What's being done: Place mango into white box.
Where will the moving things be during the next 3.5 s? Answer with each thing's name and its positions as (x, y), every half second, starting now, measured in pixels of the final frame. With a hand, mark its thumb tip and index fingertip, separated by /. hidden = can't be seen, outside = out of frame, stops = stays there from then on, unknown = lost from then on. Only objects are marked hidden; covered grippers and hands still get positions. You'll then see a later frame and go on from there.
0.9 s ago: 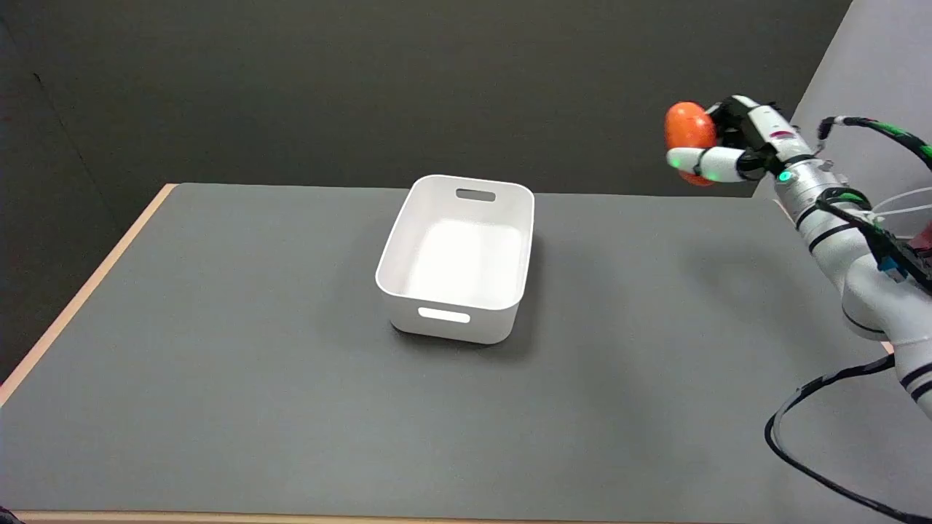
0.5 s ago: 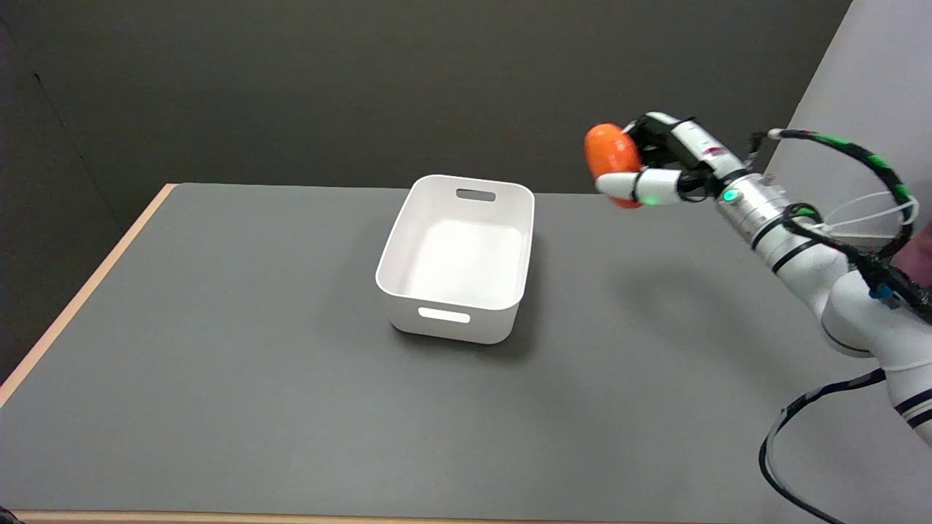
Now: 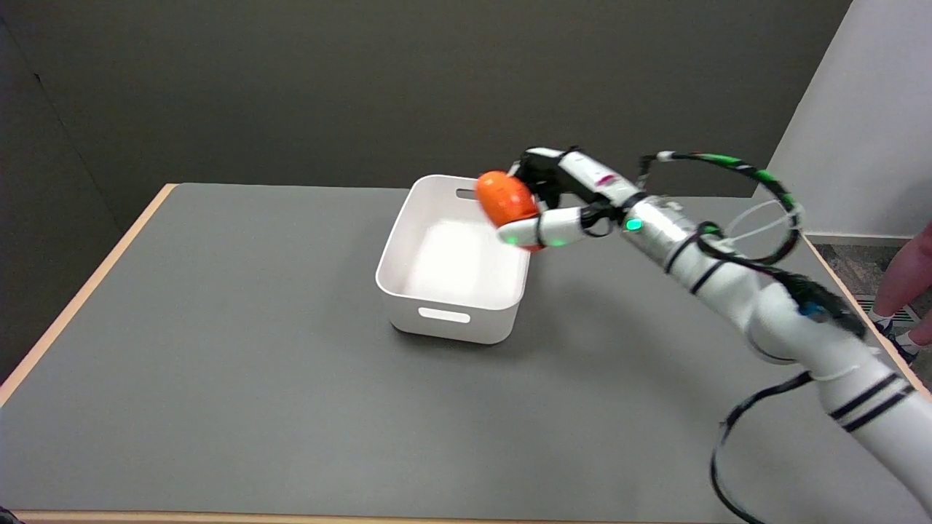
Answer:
orange mango: (510, 211) (434, 227) (431, 218) (454, 215) (444, 226) (458, 233) stops
white five-fingered robot hand: (501, 233)/(510, 180) (428, 254)/(437, 204) (425, 245)/(437, 201) (449, 240)/(459, 199) (453, 245)/(447, 191) (453, 221)/(459, 143) (547, 156)/(557, 100) (671, 141)/(681, 116)

